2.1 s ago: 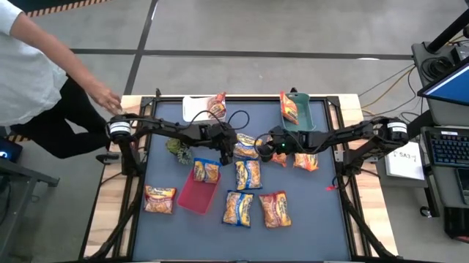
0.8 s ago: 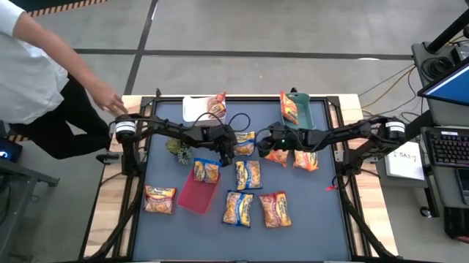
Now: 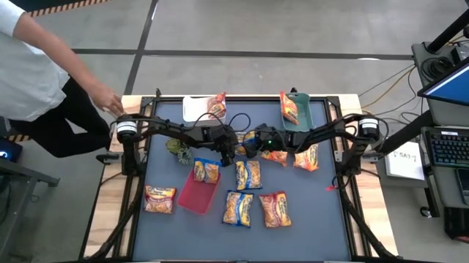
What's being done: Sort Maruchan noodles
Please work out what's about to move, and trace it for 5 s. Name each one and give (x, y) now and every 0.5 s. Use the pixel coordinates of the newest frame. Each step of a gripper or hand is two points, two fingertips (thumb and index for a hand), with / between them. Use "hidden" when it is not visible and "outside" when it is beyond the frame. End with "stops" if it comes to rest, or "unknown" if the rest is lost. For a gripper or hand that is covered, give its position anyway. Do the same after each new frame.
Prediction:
blue noodle packet: (243, 143) (244, 141) (247, 137) (251, 142) (250, 145) (249, 145) (248, 146) (229, 158) (209, 170) (198, 178) (199, 178)
robot's left gripper: (234, 150)/(234, 150) (235, 148)/(235, 148) (235, 138)/(235, 138) (236, 140)/(236, 143) (242, 141)/(241, 152) (245, 144)/(244, 149) (244, 145)/(244, 149) (237, 152)/(236, 155) (209, 168)/(208, 172) (192, 176)/(191, 180) (198, 177)/(197, 180)
robot's right gripper: (242, 144)/(248, 141) (244, 141)/(246, 139) (250, 137)/(252, 134) (255, 146)/(256, 141) (253, 149)/(254, 144) (252, 148)/(253, 143) (254, 148)/(256, 137) (266, 140)/(268, 127) stops

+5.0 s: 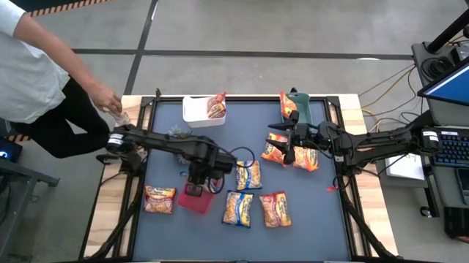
robot's left gripper: (198, 177)/(197, 180) (200, 175)/(199, 178) (200, 172)/(199, 177) (201, 170)/(199, 176) (206, 169)/(204, 176) (208, 166)/(207, 173) (191, 160)/(192, 169) (196, 166)/(196, 174) (195, 171)/(195, 171) (204, 169)/(204, 169) (208, 174)/(208, 174)

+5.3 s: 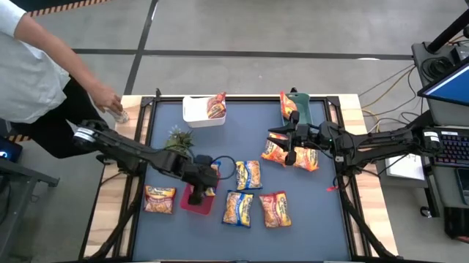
blue noodle packet: (203, 185) (202, 189) (200, 194) stops
robot's left gripper: (213, 186)/(213, 186) (209, 186)/(209, 186) (201, 188)/(201, 188) (212, 182)/(212, 182) (214, 155)/(214, 155) (215, 156)/(215, 156) (211, 149)/(211, 149) (209, 139)/(209, 139) (209, 134)/(209, 134) (209, 134)/(209, 134) (213, 134)/(213, 134)
robot's right gripper: (267, 137)/(268, 131) (267, 137)/(268, 131) (267, 138)/(267, 132) (266, 140)/(267, 134) (267, 130)/(268, 127) (277, 148)/(278, 148) (271, 148)/(271, 148) (277, 152)/(278, 151) (275, 146)/(276, 145) stops

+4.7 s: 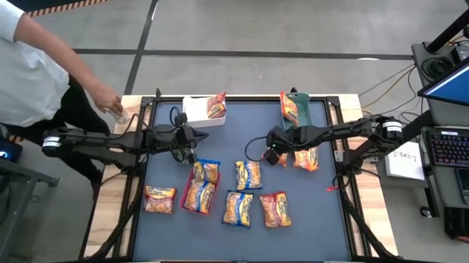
orange noodle packet: (277, 150) (277, 151) (277, 152) (277, 152) (277, 152) (276, 153) (274, 160) (272, 168) stops
robot's left gripper: (209, 134)/(209, 134) (216, 134)/(216, 134) (216, 135)/(216, 135) (220, 141)/(220, 141) (221, 140)/(221, 140) (222, 139)/(222, 139) (237, 150)/(237, 150) (256, 163)/(256, 163) (257, 165)/(257, 165) (264, 164)/(264, 164) (267, 166)/(267, 166)
robot's right gripper: (274, 146)/(275, 146) (273, 149)/(274, 148) (274, 156)/(275, 156) (286, 170)/(286, 169) (286, 153)/(286, 152) (276, 158)/(277, 157) (278, 170)/(279, 170) (288, 168)/(288, 168) (283, 166)/(283, 166) (282, 172)/(287, 169) (282, 173)/(289, 171)

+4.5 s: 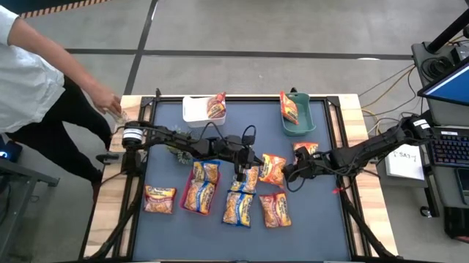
orange noodle packet: (272, 170) (270, 169) (269, 169) (268, 168) (267, 167) (265, 165) (264, 164) (264, 164) (264, 163) (263, 161) (264, 155)
small white packet: (118, 114) (118, 114) (118, 114) (120, 114) (121, 115) (123, 116) (124, 117) (117, 112) (108, 107) hidden (108, 75)
hand on the right: (112, 113)/(120, 113) (112, 113)/(120, 113) (112, 114)/(120, 113) (114, 115)/(121, 114) (115, 116)/(122, 115) (118, 118)/(126, 117) (119, 118)/(129, 116) (110, 113)/(122, 111) (100, 105)/(114, 105) outside (98, 80)/(109, 75)
hand on the left: outside outside outside outside outside outside (35, 178)/(40, 185) (47, 185)/(51, 191) (63, 179)/(68, 185) (69, 173)/(76, 179) (33, 195)/(39, 201)
robot's left gripper: (264, 164)/(264, 164) (267, 166)/(267, 166) (265, 165)/(265, 165) (262, 164)/(262, 164) (261, 163)/(261, 163) (255, 164)/(255, 164) (254, 165)/(254, 165) (254, 164)/(254, 164) (254, 164)/(254, 164) (255, 163)/(255, 163) (256, 157)/(256, 157)
robot's right gripper: (282, 172)/(287, 169) (282, 173)/(289, 171) (276, 174)/(283, 172) (275, 172)/(282, 170) (273, 170)/(279, 168) (273, 169)/(280, 167) (273, 165)/(279, 164) (270, 164)/(276, 162) (263, 166)/(268, 163) (264, 164)/(267, 163) (265, 159)/(268, 157)

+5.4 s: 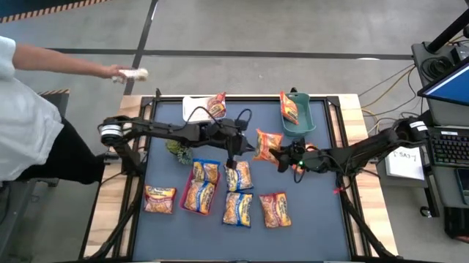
orange noodle packet: (267, 146) (270, 123) (292, 93) (304, 101) (306, 110) stops
small white packet: (132, 75) (123, 82) (118, 95) (115, 115) (113, 121) stops
hand on the right: (122, 77)/(133, 69) (115, 83)/(126, 77) (110, 94)/(121, 89) (108, 114)/(117, 109) (104, 122)/(113, 115) (103, 123)/(111, 117) stops
hand on the left: outside (6, 188)/(10, 194) (53, 170)/(58, 176) (73, 133)/(80, 138) (92, 105)/(100, 113) (104, 98)/(112, 107) stops
robot's left gripper: (255, 149)/(255, 149) (233, 145)/(233, 145) (219, 143)/(219, 143) (205, 130)/(205, 130) (203, 130)/(203, 130) (204, 131)/(204, 131) (204, 131)/(204, 131) (204, 131)/(204, 131) (209, 143)/(209, 143) (213, 144)/(213, 144) (218, 146)/(218, 146)
robot's right gripper: (270, 150)/(272, 148) (271, 128)/(275, 126) (292, 95)/(297, 92) (308, 105)/(313, 104) (302, 109)/(307, 107) (303, 108)/(308, 105) (306, 106)/(312, 103) (309, 101)/(315, 98) (293, 107)/(298, 104) (270, 140)/(273, 135) (254, 160)/(256, 155)

